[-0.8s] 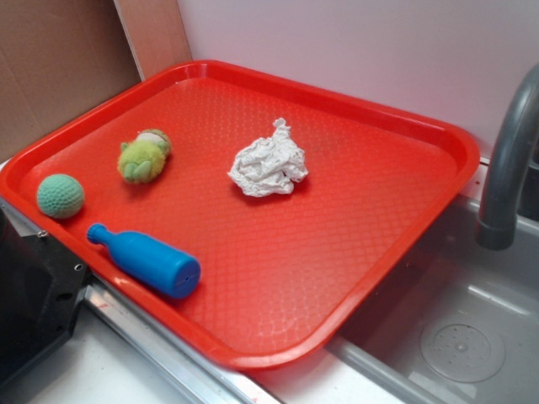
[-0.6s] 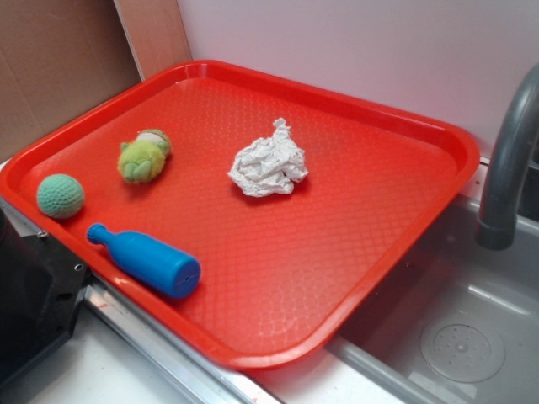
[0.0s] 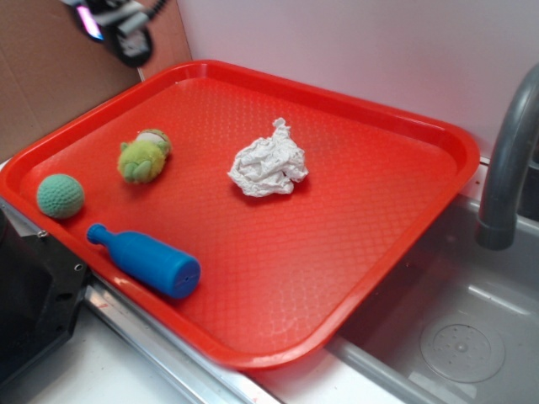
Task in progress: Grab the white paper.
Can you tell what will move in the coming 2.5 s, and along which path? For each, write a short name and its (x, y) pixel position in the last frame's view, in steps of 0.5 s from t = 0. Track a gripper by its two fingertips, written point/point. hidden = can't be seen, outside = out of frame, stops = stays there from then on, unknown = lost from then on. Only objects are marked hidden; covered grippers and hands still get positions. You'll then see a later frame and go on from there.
crumpled white paper: (269, 163) (269, 163) (278, 170) (283, 171) (253, 133) (222, 94)
robot's right gripper: (123, 49)/(150, 67) (257, 130)/(276, 159) (300, 167)/(315, 198) (302, 177)/(310, 193) (296, 174)/(302, 185) (194, 66)/(203, 75)

